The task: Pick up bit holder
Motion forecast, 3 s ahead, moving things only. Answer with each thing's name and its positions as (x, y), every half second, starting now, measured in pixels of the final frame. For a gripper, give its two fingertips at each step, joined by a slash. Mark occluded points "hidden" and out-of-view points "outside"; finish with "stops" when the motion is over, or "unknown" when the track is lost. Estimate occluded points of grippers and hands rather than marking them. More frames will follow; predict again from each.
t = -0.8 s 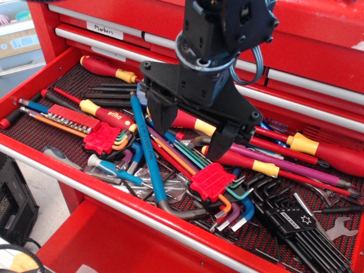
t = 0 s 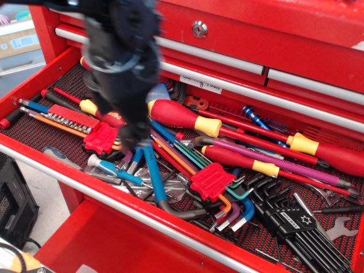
red bit holder: (73, 119) (73, 119) (73, 119) (73, 118) (73, 114) (80, 108) (88, 104)
black robot gripper: (105, 114)/(126, 152) (103, 104)/(96, 131) (97, 99)/(82, 125) (89, 102)/(70, 128) (80, 106)/(67, 125) (82, 102)/(71, 118) (87, 96)/(75, 113)

